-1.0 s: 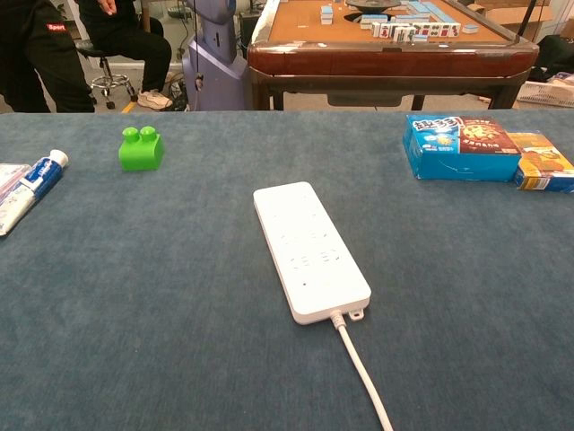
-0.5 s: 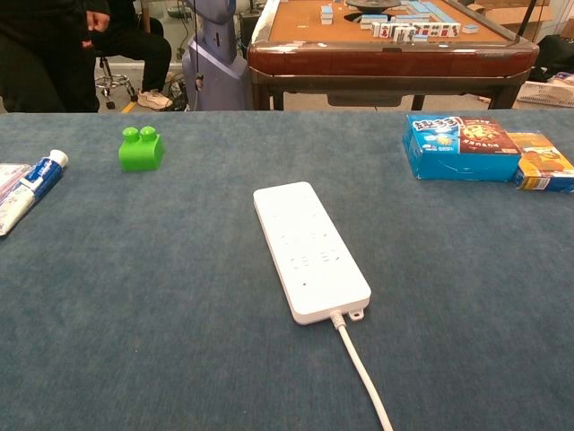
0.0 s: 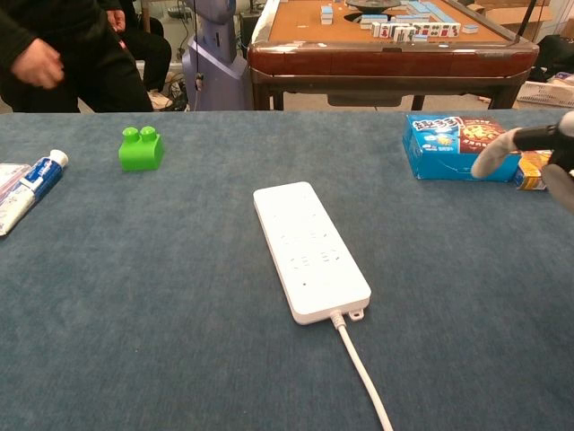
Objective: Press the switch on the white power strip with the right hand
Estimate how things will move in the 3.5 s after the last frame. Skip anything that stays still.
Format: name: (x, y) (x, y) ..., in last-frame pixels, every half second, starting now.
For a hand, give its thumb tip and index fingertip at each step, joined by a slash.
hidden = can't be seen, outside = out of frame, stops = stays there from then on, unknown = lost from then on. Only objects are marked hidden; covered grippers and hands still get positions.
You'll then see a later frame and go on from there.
silver robot hand: (545, 169)/(476, 173) (434, 210)/(385, 227) (393, 239)/(353, 254) (364, 254)/(332, 271) (357, 258)/(326, 278) (379, 249)/(345, 260) (466, 207)/(416, 185) outside
human hand on the left: (62, 66)/(61, 79) (169, 47)/(165, 59) (89, 44)/(80, 48) (80, 45)/(73, 49) outside outside outside outside
human hand on the right: (115, 29)/(122, 30) outside (303, 30)/(314, 34) (284, 17)/(292, 17) outside outside outside outside

